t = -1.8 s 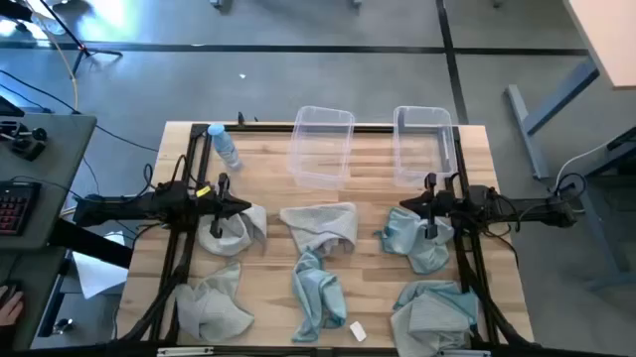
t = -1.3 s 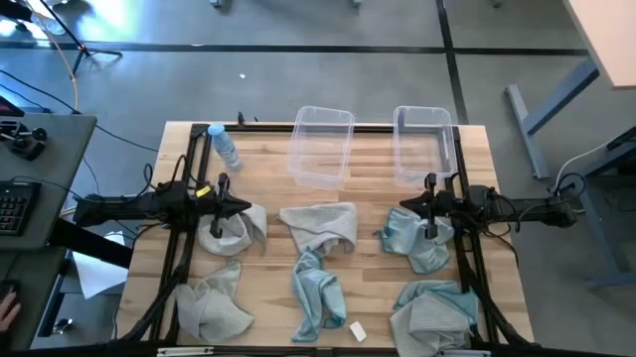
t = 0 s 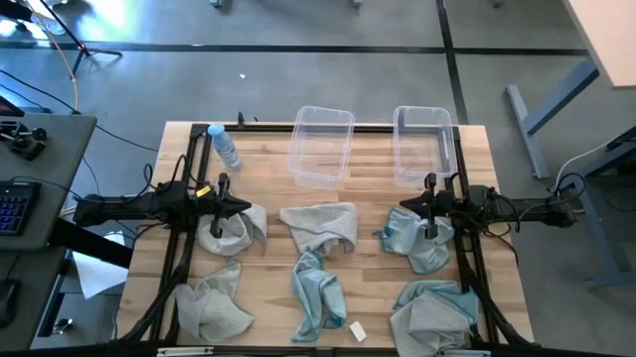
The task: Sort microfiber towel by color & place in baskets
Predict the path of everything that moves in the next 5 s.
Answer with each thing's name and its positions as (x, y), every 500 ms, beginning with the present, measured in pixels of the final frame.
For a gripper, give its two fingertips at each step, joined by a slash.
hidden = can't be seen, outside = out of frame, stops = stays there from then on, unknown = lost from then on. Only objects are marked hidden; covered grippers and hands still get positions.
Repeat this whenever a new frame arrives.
grey microfiber towel: (321, 225) (321, 225) (321, 225) (321, 225) (321, 225) (321, 225) (321, 225) (322, 225) (328, 224) (326, 206) (319, 163)
robot's left gripper: (252, 206)/(252, 206) (251, 206)/(251, 206) (256, 197)/(256, 197) (269, 188)/(269, 188) (290, 195)/(290, 195) (320, 221)/(320, 221) (333, 233)/(333, 237) (328, 231)/(329, 240) (331, 227)/(331, 228) (323, 193)/(323, 193) (312, 130)/(312, 130)

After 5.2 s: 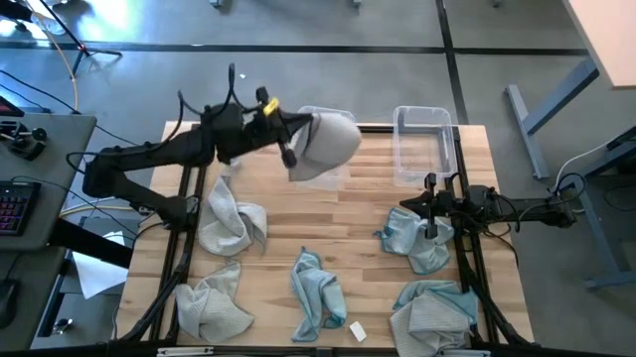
grey microfiber towel: (324, 145) (326, 137) (325, 148) (321, 159) stops
robot's left gripper: (312, 115)/(312, 115) (322, 108)/(322, 108) (310, 125)/(312, 128) (316, 139)/(319, 144) (327, 172)/(327, 173) (326, 202)/(326, 202) (308, 217)/(308, 217) (276, 210)/(276, 210) stops
robot's right gripper: (399, 203)/(399, 203) (399, 203)/(399, 203) (399, 203)/(399, 203) (399, 203)/(399, 203) (399, 203)/(399, 203) (399, 203)/(399, 203) (407, 195)/(407, 195) (423, 220)/(423, 220) (430, 233)/(430, 233) (425, 236)/(427, 231) (420, 231)/(423, 225)

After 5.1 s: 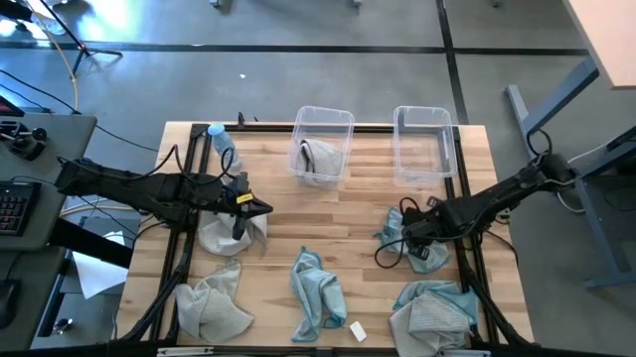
blue microfiber towel: (416, 239) (416, 239) (416, 239) (416, 239) (414, 239) (386, 218) (390, 196) (402, 174) (413, 152) (417, 119) (417, 148)
robot's right gripper: (415, 233)/(416, 229) (399, 232)/(399, 232) (419, 235)/(419, 235) (414, 241)/(418, 234) (412, 235)/(412, 235) (401, 196)/(401, 196) (435, 111)/(435, 111) (442, 112)/(442, 112) (436, 115)/(436, 115) (440, 93)/(440, 93) (428, 123)/(428, 123)

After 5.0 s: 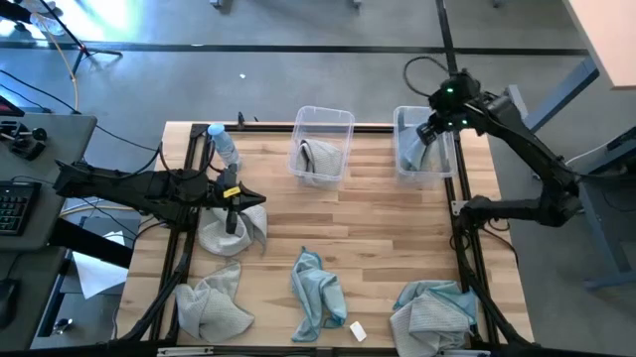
robot's left gripper: (266, 200)/(266, 200) (266, 200)/(266, 200) (266, 201)/(266, 201) (266, 201)/(266, 201) (265, 201)/(265, 202) (263, 201)/(264, 206) (251, 230)/(253, 231) (249, 239)/(249, 240) (273, 219)/(276, 222) (240, 210)/(244, 213) (233, 228)/(237, 232)
robot's right gripper: (428, 123)/(428, 123) (421, 132)/(425, 129) (433, 138)/(438, 136) (414, 174)/(414, 174) (387, 209)/(387, 209) (385, 221)/(385, 221) (391, 230)/(391, 230) (391, 230)/(391, 230) (391, 230)/(391, 230) (388, 229)/(388, 229) (385, 227)/(385, 227)

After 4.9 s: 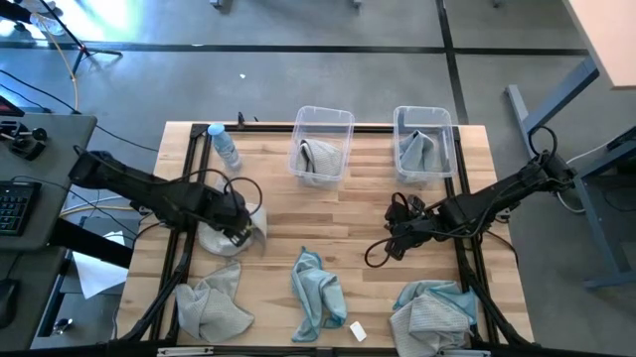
grey microfiber towel: (231, 223) (231, 223) (231, 223) (249, 221) (277, 213) (301, 184) (319, 152) (313, 149) (315, 151) stops
robot's left gripper: (233, 225)/(237, 229) (241, 233)/(244, 237) (240, 239)/(242, 242) (252, 225)/(252, 225) (263, 198)/(263, 198) (289, 159)/(289, 159) (313, 105)/(313, 105) (333, 113)/(333, 113) (324, 130)/(324, 130) (323, 146)/(323, 146) (329, 148)/(329, 150)
robot's right gripper: (385, 227)/(385, 227) (385, 227)/(385, 227) (385, 227)/(385, 227) (387, 224)/(387, 224) (381, 236)/(381, 236) (386, 232)/(386, 232) (386, 232)/(386, 232) (386, 225)/(386, 225) (386, 216)/(386, 216) stops

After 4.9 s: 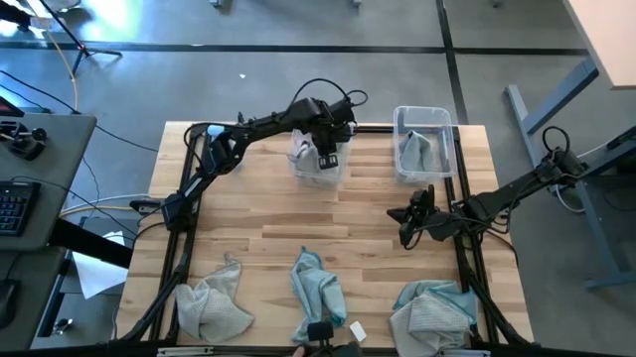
blue microfiber towel: (439, 300) (439, 300) (439, 300) (439, 300) (439, 300) (439, 300) (439, 300) (439, 300) (438, 299) (422, 287) (412, 276)
grey microfiber towel: (428, 325) (428, 325) (428, 325) (428, 325) (428, 325) (428, 325) (428, 325) (428, 325) (428, 324) (410, 309) (397, 292)
robot's left gripper: (329, 150)/(329, 151) (326, 135)/(328, 141) (326, 161)/(328, 166) (303, 213)/(303, 213) (274, 237)/(274, 237) (258, 250)/(258, 250) stops
robot's right gripper: (387, 212)/(387, 212) (387, 213)/(387, 213) (387, 216)/(387, 216) (386, 224)/(386, 224) (382, 226)/(382, 226) (399, 250)/(399, 249) (419, 277)/(426, 273) (419, 282)/(427, 278) (415, 287)/(415, 287) (408, 270)/(408, 270) (420, 261)/(420, 261)

